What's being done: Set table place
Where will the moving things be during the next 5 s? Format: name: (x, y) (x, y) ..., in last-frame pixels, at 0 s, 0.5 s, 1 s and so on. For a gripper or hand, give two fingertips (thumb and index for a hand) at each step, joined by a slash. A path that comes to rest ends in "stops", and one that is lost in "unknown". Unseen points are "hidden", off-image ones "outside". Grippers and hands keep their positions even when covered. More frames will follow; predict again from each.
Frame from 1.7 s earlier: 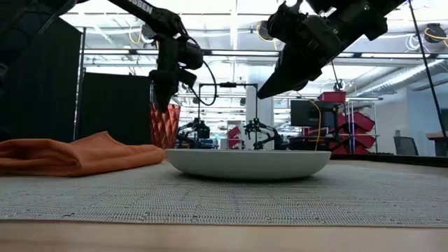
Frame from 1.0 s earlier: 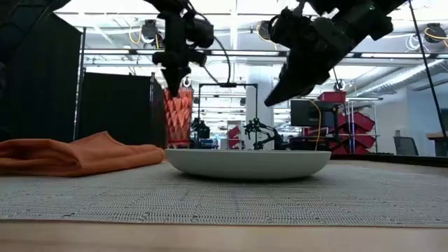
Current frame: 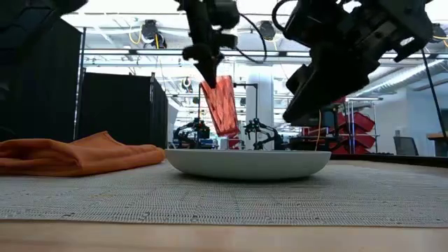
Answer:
orange faceted cup: (221, 106) (224, 113) (227, 120) (228, 125) (229, 126) stops
left gripper: (212, 89)/(214, 86) (216, 95)/(218, 92) (219, 100)/(221, 97) (221, 104)/(223, 101) (222, 103)/(225, 101) (226, 93)/(230, 92) (218, 64)/(222, 62) (178, 50)/(182, 48) (115, 73)/(120, 71) (80, 85)/(87, 83) (79, 84)/(86, 83)
right gripper: (288, 123)/(283, 117) (282, 121)/(277, 114) (275, 118)/(270, 112) (271, 116)/(266, 109) (270, 114)/(265, 107) (270, 114)/(265, 107) (285, 90)/(268, 76) (300, 53)/(271, 32) (275, 49)/(265, 40) (254, 47)/(251, 43) (244, 68)/(241, 65)

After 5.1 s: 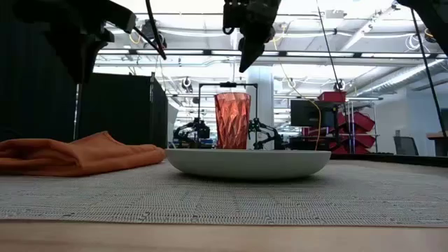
orange faceted cup: (232, 127) (232, 127) (232, 127) (233, 127) (244, 120) (260, 107) (280, 99) (313, 110) (346, 120) (373, 128) (372, 128)
left gripper: (79, 84)/(86, 83) (83, 85)/(90, 83) (85, 84)/(92, 83) (85, 84)/(92, 83) (86, 83)/(93, 82) (86, 82)/(94, 80) (87, 81)/(96, 79) (89, 80)/(98, 79) (91, 80)/(100, 78) stops
right gripper: (242, 73)/(239, 69) (233, 84)/(231, 80) (231, 102)/(230, 97) (232, 115)/(233, 110) (243, 111)/(245, 107) (260, 96)/(262, 92) (280, 86)/(281, 83) (312, 97)/(313, 94) (345, 109)/(345, 105) (371, 116)/(370, 112) (371, 109)/(369, 105)

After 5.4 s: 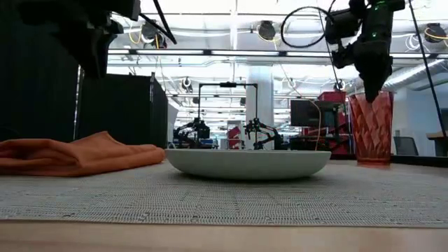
left gripper: (94, 80)/(104, 78) (97, 80)/(106, 78) (100, 80)/(109, 78) (104, 80)/(112, 78) (109, 80)/(116, 78) (116, 79)/(123, 78) (126, 79)/(132, 78) (128, 79)/(133, 77) (129, 79)/(134, 77) (133, 77)/(138, 76) (134, 77)/(139, 76)
right gripper: (371, 104)/(368, 100) (353, 71)/(349, 67) (294, 85)/(290, 81) (261, 110)/(257, 106) (233, 133)/(229, 130) (226, 147)/(222, 143) (222, 153)/(219, 150) (216, 147)/(212, 143) (218, 153)/(214, 150) (223, 156)/(220, 154) (226, 157)/(224, 154)
human hand: outside outside outside outside outside (404, 16)/(381, 118) (378, 52)/(358, 155) (429, 61)/(323, 161) (357, 99)/(348, 199) (420, 134)/(413, 221) outside

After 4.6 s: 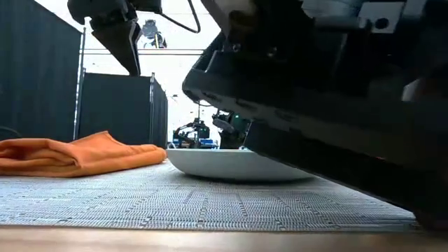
green-handled fork: hidden hidden hidden (218, 123) (202, 97) (175, 71) (156, 62) (142, 70) (129, 79) (97, 87) (83, 111)
left gripper: (134, 77)/(139, 76) (134, 77)/(139, 76) (133, 78)/(138, 76) (131, 78)/(136, 77) (126, 69)/(130, 67) (143, 15)/(146, 13) (138, 6)/(141, 5) outside outside outside outside
right gripper: (224, 157)/(221, 154) (226, 157)/(224, 154) (222, 145)/(220, 142) (216, 129)/(214, 127) (199, 98)/(197, 95) (178, 74)/(175, 70) (158, 65)/(155, 61) (143, 71)/(144, 69) (129, 78)/(133, 78) (98, 87)/(104, 86) (93, 115)/(100, 113)

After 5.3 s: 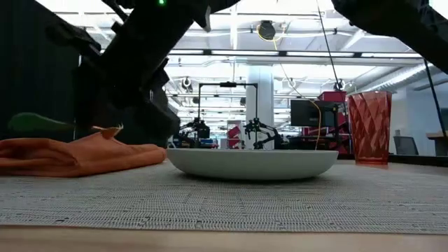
green-handled fork: (66, 125) (73, 127) (69, 143) (67, 152) stops
white plate: (253, 165) (253, 165) (253, 165) (253, 165) (259, 165) (267, 165) stops
left gripper: outside outside outside outside outside outside outside (148, 12)/(152, 11) (159, 85)/(162, 83) (153, 100)/(157, 98) (148, 116)/(152, 114)
right gripper: (81, 131)/(89, 129) (82, 135)/(90, 132) (80, 145)/(89, 142) (78, 150)/(90, 148) (81, 135)/(101, 137) (104, 83)/(118, 95) outside outside outside outside outside

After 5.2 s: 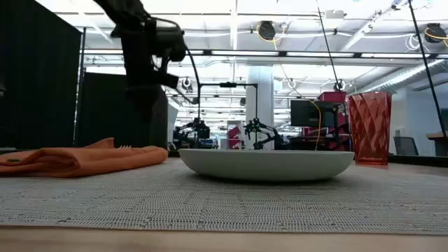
left gripper: (145, 123)/(149, 121) (138, 147)/(143, 145) (137, 152)/(143, 150) (137, 152)/(142, 150) (135, 153)/(140, 150) (134, 153)/(139, 151) (135, 153)/(140, 151) (135, 153)/(140, 151) (134, 153)/(139, 151) (133, 153)/(137, 151) (128, 146)/(133, 144)

